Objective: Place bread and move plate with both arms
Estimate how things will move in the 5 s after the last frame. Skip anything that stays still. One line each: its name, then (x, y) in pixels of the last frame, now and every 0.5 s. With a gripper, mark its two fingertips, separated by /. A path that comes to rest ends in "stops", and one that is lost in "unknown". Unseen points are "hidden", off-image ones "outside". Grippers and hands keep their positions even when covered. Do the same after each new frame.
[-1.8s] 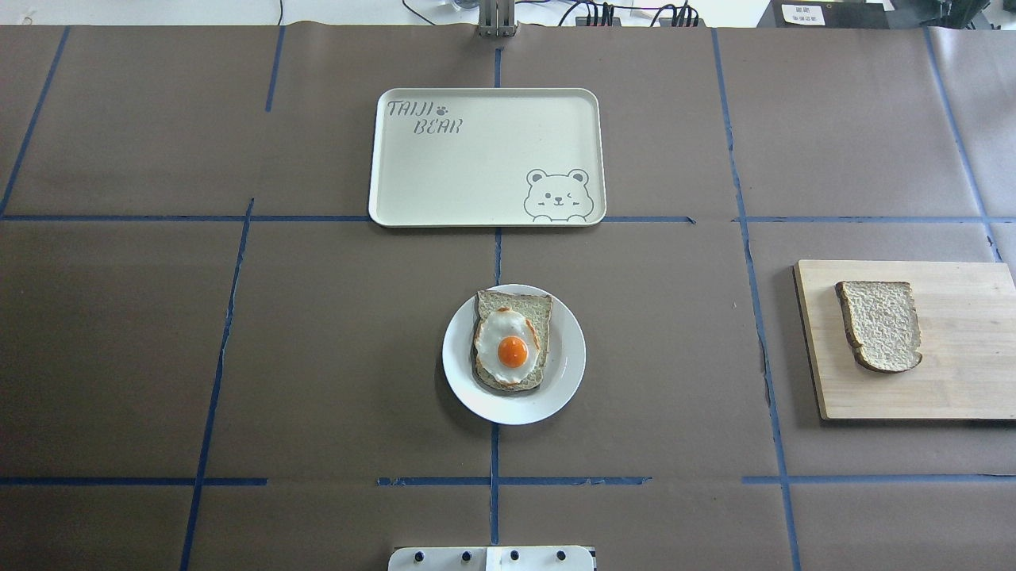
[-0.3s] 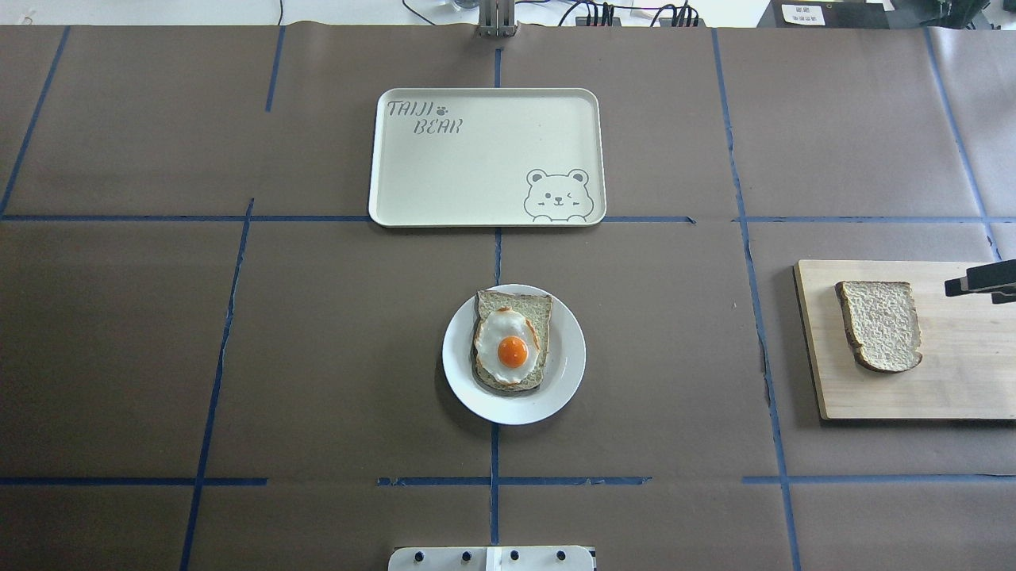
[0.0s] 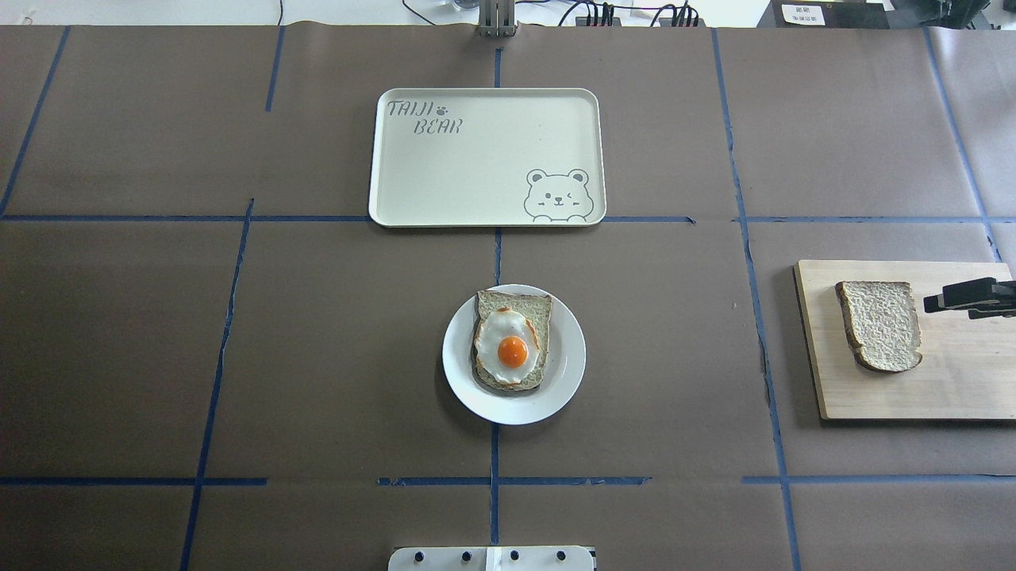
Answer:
plain bread slice: (879, 325) (879, 325) (879, 325) (879, 325) (879, 325) (873, 324) (856, 318) (802, 284) (670, 241) (540, 248) (505, 297)
robot's right gripper: (924, 306)/(966, 312) (904, 334)/(942, 336) (895, 343)/(927, 343) (893, 347)/(923, 347) (901, 348)/(916, 349) (906, 348)/(910, 348) (900, 339)/(902, 339) (849, 297)/(850, 297) (701, 254)/(701, 254) (551, 268)/(552, 268) (518, 327)/(519, 327)

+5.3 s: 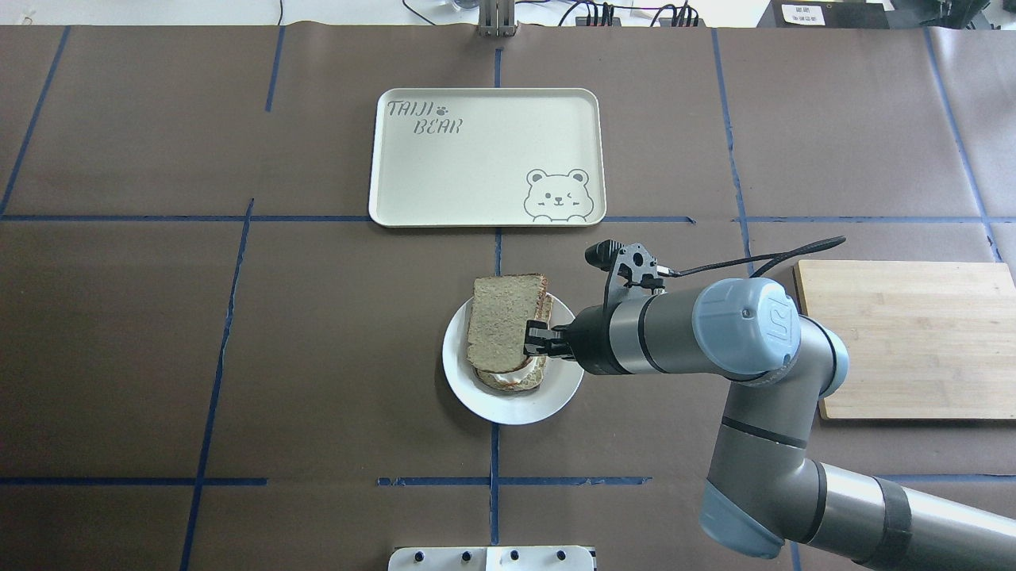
robot's left gripper: outside outside outside outside outside outside outside/(49, 217) (201, 279)/(249, 271) (362, 340)/(405, 326) (410, 351)/(448, 333) (425, 358)/(462, 340)
robot's right gripper: (527, 348)/(528, 348) (541, 360)/(542, 360) (538, 353)/(554, 356) (596, 285)/(650, 293) (755, 228)/(812, 220) (975, 245)/outside outside outside stops

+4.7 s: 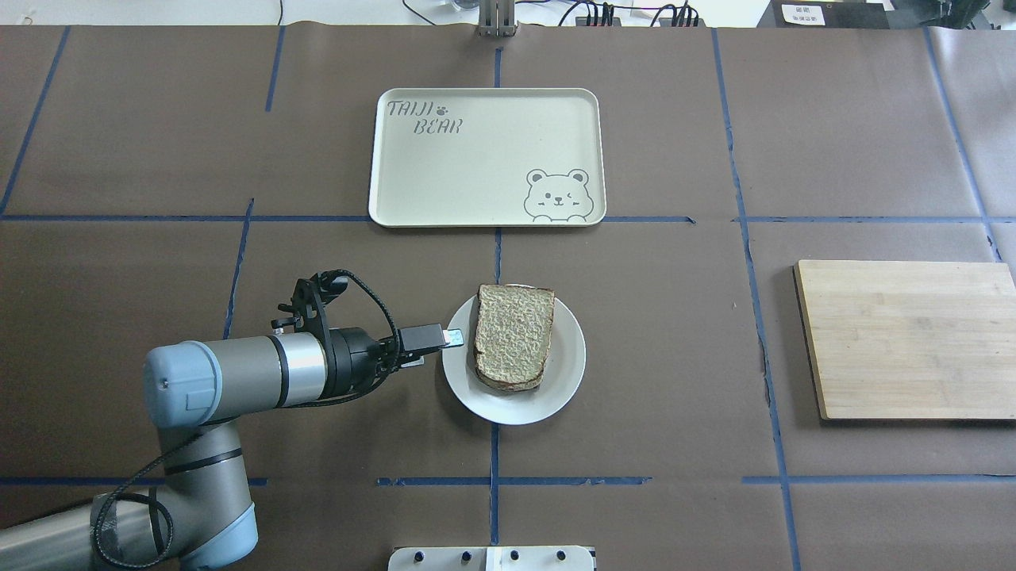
plain bread slice: (514, 333) (514, 333) (519, 333) (524, 333) (533, 334) (542, 334) (540, 302) (521, 226) (505, 150) (496, 127) (489, 132)
white round plate: (514, 354) (514, 354) (519, 354) (524, 354) (531, 353) (539, 352) (535, 321) (516, 248) (498, 172) (485, 145) (478, 149)
bread slice with fried egg: (511, 339) (511, 339) (515, 339) (519, 339) (527, 339) (534, 339) (529, 309) (508, 236) (489, 162) (475, 137) (470, 139)
robot's left gripper: (424, 354)/(461, 336) (429, 359)/(466, 342) (451, 357)/(471, 348) (459, 359)/(472, 354) (467, 362)/(477, 358) (478, 365)/(483, 363) (487, 350)/(488, 350) (468, 279)/(469, 277) (446, 182)/(447, 180) (441, 164)/(442, 162) (424, 170)/(432, 158)

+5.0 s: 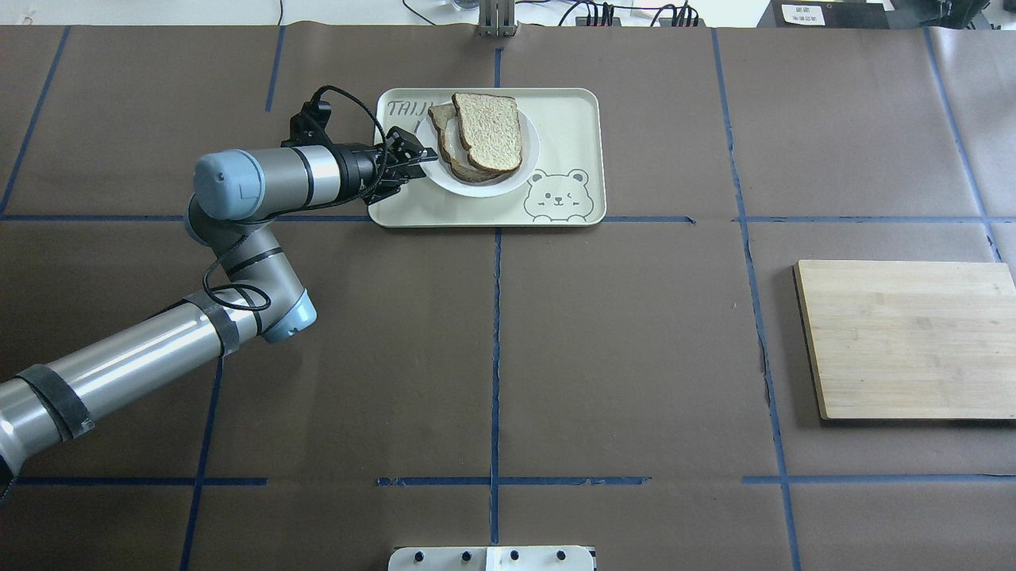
robot's left gripper: (423, 169)/(431, 157) (329, 148)/(358, 105) (185, 137)/(223, 111) (36, 117)/(83, 122) outside outside outside outside outside stops

